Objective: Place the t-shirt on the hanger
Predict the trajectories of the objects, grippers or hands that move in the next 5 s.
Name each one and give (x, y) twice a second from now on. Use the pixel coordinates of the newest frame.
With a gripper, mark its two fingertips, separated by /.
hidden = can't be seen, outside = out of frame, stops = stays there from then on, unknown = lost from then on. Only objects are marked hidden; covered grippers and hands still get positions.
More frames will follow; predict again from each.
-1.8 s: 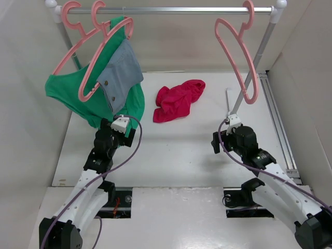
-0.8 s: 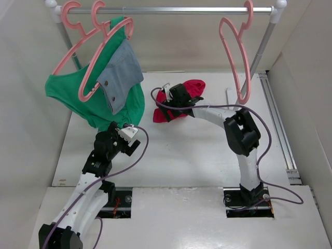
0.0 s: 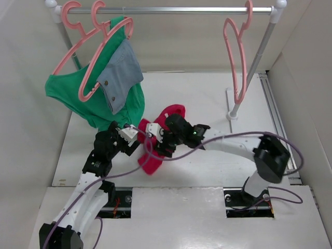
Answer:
red t-shirt: (160, 137) (156, 151) (156, 151) (156, 151) (165, 149) (175, 149) (176, 149) (174, 150) stops
pink plastic hanger: (237, 54) (237, 52) (237, 54) (236, 52) (235, 52) (234, 51) (233, 51) (233, 51) (233, 51) (233, 50) (213, 57)
robot's left gripper: (120, 128)/(135, 141) (129, 135)/(138, 152) (137, 144)/(137, 147) (135, 137)/(140, 154) (145, 141)/(144, 155) (145, 151)/(145, 152) (136, 152)/(135, 157) (142, 136)/(142, 155) (143, 136)/(145, 155) stops
robot's right gripper: (159, 153)/(161, 142) (173, 150)/(180, 136) (159, 149)/(163, 137) (159, 149)/(159, 149) (190, 146)/(190, 146) (204, 153)/(218, 145) (182, 160)/(189, 143) (179, 128)/(182, 99) (230, 57)/(258, 56) (226, 54)/(250, 56) (238, 64)/(239, 64)

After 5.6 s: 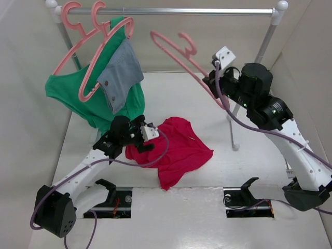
red t-shirt: (172, 150) (169, 154) (166, 158) (165, 158) (166, 154) stops
pink plastic hanger: (190, 65) (192, 85) (195, 100) (203, 112) (211, 116) (212, 116) (213, 115) (216, 115) stops
robot's left gripper: (147, 124)/(153, 143) (168, 148)/(163, 166) (148, 165)/(144, 168) (172, 132)/(174, 140) (171, 144)/(172, 145) (156, 157)/(146, 169) (167, 135)/(162, 155) (179, 130)/(184, 139) (177, 131)/(181, 136) (179, 132)/(182, 136) (179, 136)/(180, 137)
robot's right gripper: (204, 77)/(205, 77) (203, 108)/(204, 107) (212, 109)/(212, 109) (211, 126)/(212, 125) (221, 124)/(222, 123) (219, 124)/(219, 124) (220, 124)/(221, 123) (225, 122)/(225, 122) stops

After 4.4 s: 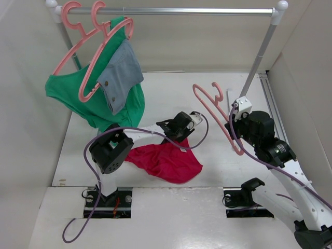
red t-shirt: (165, 155) (165, 155) (165, 155) (165, 155) (165, 155) (163, 153) (162, 152) (162, 152) (162, 152) (162, 150) (166, 143)
pink plastic hanger: (218, 116) (218, 116) (219, 117) (219, 118) (218, 120) (217, 136) (214, 146) (213, 150) (214, 146) (211, 145) (212, 137)
robot's left gripper: (179, 132)/(182, 136) (179, 136)/(180, 137) (179, 131)/(184, 137) (182, 132)/(183, 134) (180, 133)/(181, 134) (175, 124)/(175, 125) (175, 122)/(175, 122) (175, 122)/(175, 123) (176, 123)/(176, 123) (179, 119)/(180, 119) (185, 111)/(186, 111)
robot's right gripper: (226, 124)/(227, 123) (226, 124)/(227, 123) (227, 125)/(227, 125) (227, 126)/(228, 125) (226, 126)/(227, 126) (224, 141)/(225, 140) (223, 154)/(223, 154) (224, 155)/(224, 155) (223, 150)/(224, 150) (217, 150)/(217, 150) (222, 147)/(222, 147)

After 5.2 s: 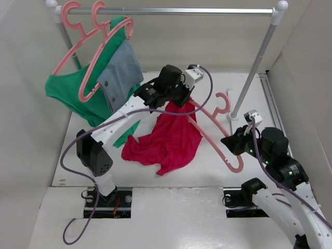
red t-shirt: (169, 137) (176, 126) (174, 123) (172, 124) (170, 130) (168, 131) (167, 130) (168, 130) (172, 133) (179, 137) (186, 139)
pink plastic hanger: (213, 131) (209, 117) (204, 115) (197, 116) (191, 119) (187, 113) (183, 105) (183, 102) (178, 111) (177, 125) (187, 132)
robot's left gripper: (189, 100)/(189, 100) (198, 106)/(199, 106) (195, 106)/(196, 117) (187, 99)/(185, 120) (187, 112)/(186, 113) (177, 111)/(177, 113) (172, 108)/(173, 110) (172, 108)/(173, 110) (166, 112)/(167, 114) (165, 126)/(165, 128) (176, 129)/(176, 130)
robot's right gripper: (222, 138)/(222, 138) (217, 124)/(218, 124) (214, 127)/(215, 126) (210, 129)/(210, 128) (208, 130)/(209, 129) (206, 121)/(221, 108) (212, 121)/(226, 116) (192, 125)/(205, 122) (217, 125)/(217, 125) (234, 119)/(234, 119) (210, 124)/(215, 117)

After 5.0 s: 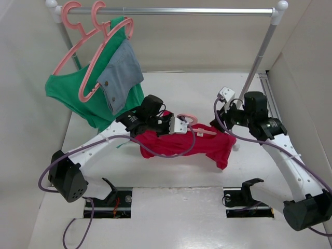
red t-shirt: (187, 140) (185, 141) (184, 142) (193, 137) (208, 123) (233, 87) (240, 76) (234, 74) (235, 84) (235, 83) (237, 81)
pink plastic hanger: (188, 132) (186, 131) (184, 131) (202, 121) (218, 100) (248, 47) (254, 33) (248, 36) (248, 44) stops
robot's left gripper: (176, 130)/(176, 131) (175, 129)/(175, 130) (174, 124)/(174, 126) (163, 106)/(164, 116) (162, 90)/(169, 109) (165, 96)/(172, 116) (162, 99)/(170, 119) (161, 102)/(169, 121) (159, 106)/(167, 125) (139, 126)/(153, 140) (131, 127)/(146, 139)
robot's right gripper: (210, 123)/(215, 115) (197, 135)/(200, 125) (196, 128)/(196, 128) (213, 127)/(214, 126) (230, 108)/(231, 108) (260, 58)/(261, 58) (262, 50)/(263, 50) (251, 55)/(260, 52) (257, 64)/(287, 51) (199, 112)/(212, 96) (200, 133)/(216, 126)

